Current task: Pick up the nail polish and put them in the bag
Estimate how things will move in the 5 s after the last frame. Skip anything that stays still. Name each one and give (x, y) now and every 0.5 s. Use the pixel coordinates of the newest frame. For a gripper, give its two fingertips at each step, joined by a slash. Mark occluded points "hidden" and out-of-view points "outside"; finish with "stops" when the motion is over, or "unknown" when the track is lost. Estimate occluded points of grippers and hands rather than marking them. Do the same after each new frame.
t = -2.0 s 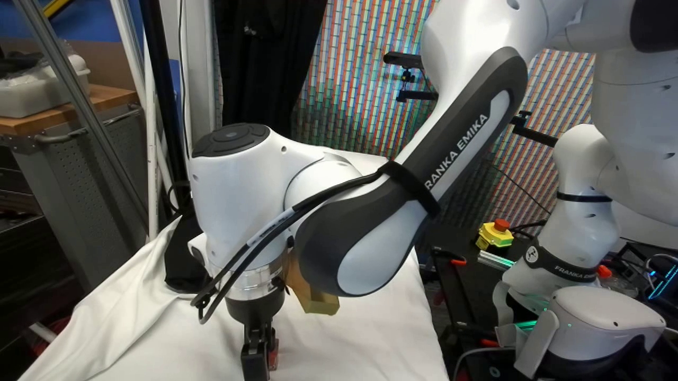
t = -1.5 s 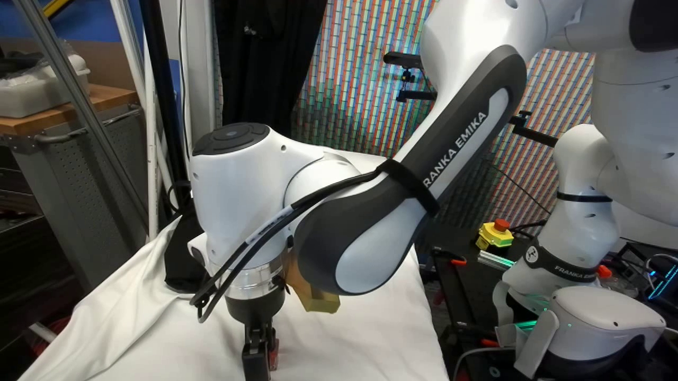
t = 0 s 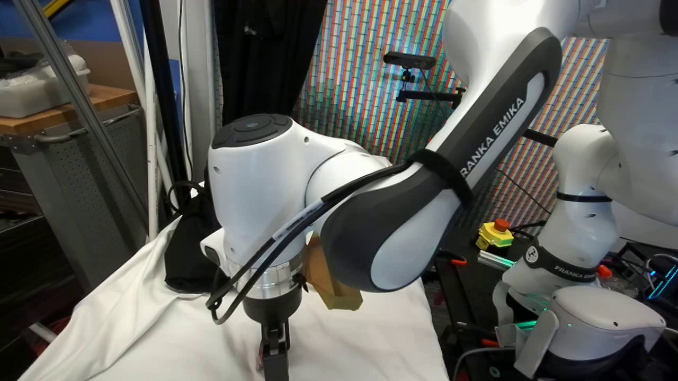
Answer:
gripper: (277, 321)/(280, 376) (278, 323)/(280, 377) (280, 325)/(282, 379) (279, 325)/(281, 379) (277, 324)/(279, 378) (273, 325)/(274, 379) (272, 325)/(273, 379) (275, 324)/(277, 378) (275, 332)/(277, 372) (276, 341)/(277, 364) (278, 332)/(279, 355)

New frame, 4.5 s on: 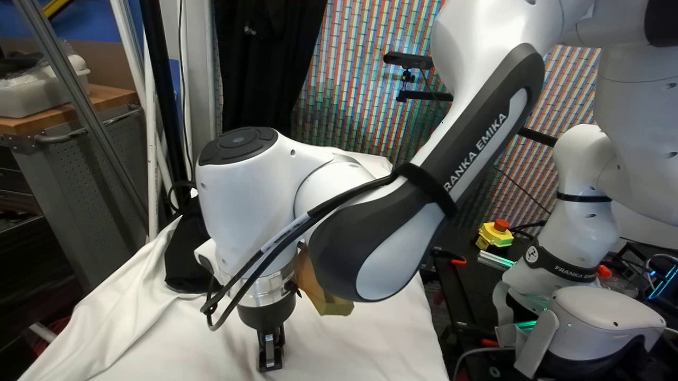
red nail polish bottle: (269, 357) hidden hidden hidden (262, 202) (253, 195) (246, 208) (245, 222) stops
gripper: (276, 341)/(277, 364) (278, 330)/(279, 353) (276, 286)/(276, 306) (275, 232)/(272, 247) (276, 198)/(270, 210) (267, 192)/(259, 203) (263, 197)/(251, 212) (269, 194)/(249, 221) (299, 199)/(284, 229) (340, 214)/(335, 252) (362, 261)/(370, 314)

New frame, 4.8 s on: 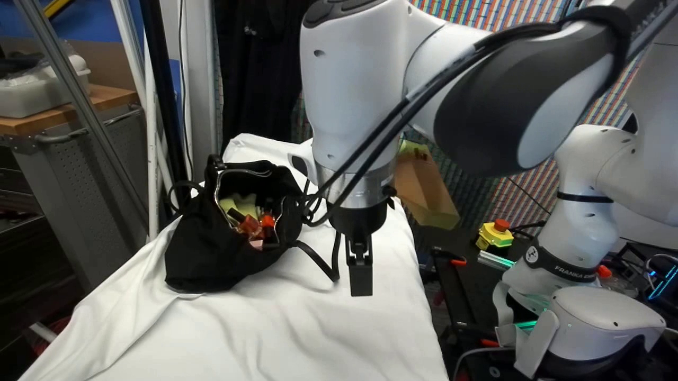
gripper: (355, 241)/(358, 288) (368, 295)/(379, 359) (348, 358)/outside outside outside outside outside outside outside outside outside

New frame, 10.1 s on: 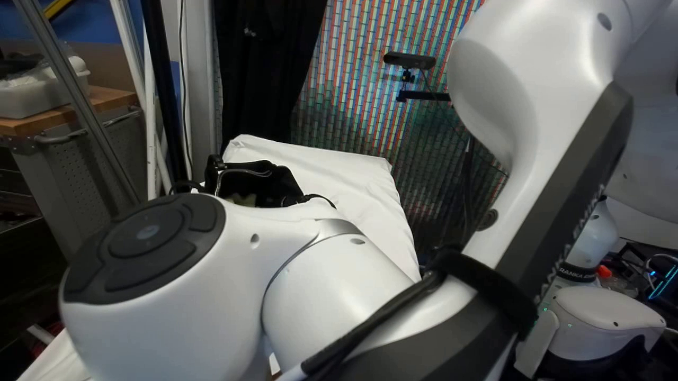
dark red nail polish bottle: hidden hidden hidden hidden (230, 358) (239, 275) (244, 226) (243, 203) (236, 203) (239, 207) (245, 213)
gripper: outside outside outside outside (254, 332)/(243, 359) (256, 263)/(245, 280) (260, 217)/(248, 230) (260, 196)/(248, 206) (250, 197)/(236, 207) (249, 195)/(226, 210) (260, 191)/(228, 214)

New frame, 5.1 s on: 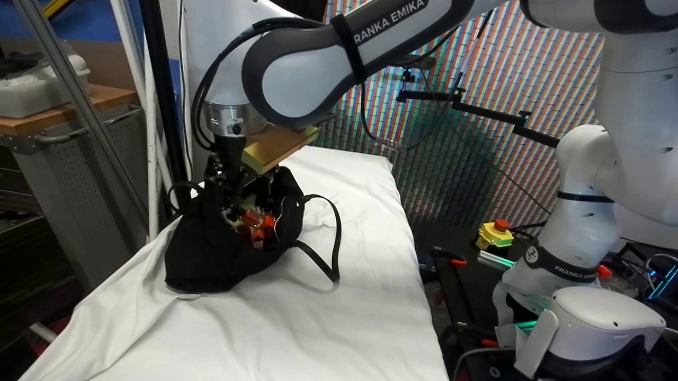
gripper: (265, 193)/(234, 217) (295, 204)/(269, 235) (332, 240)/(317, 284) (352, 292)/(350, 354) (381, 357)/outside outside outside outside outside outside outside

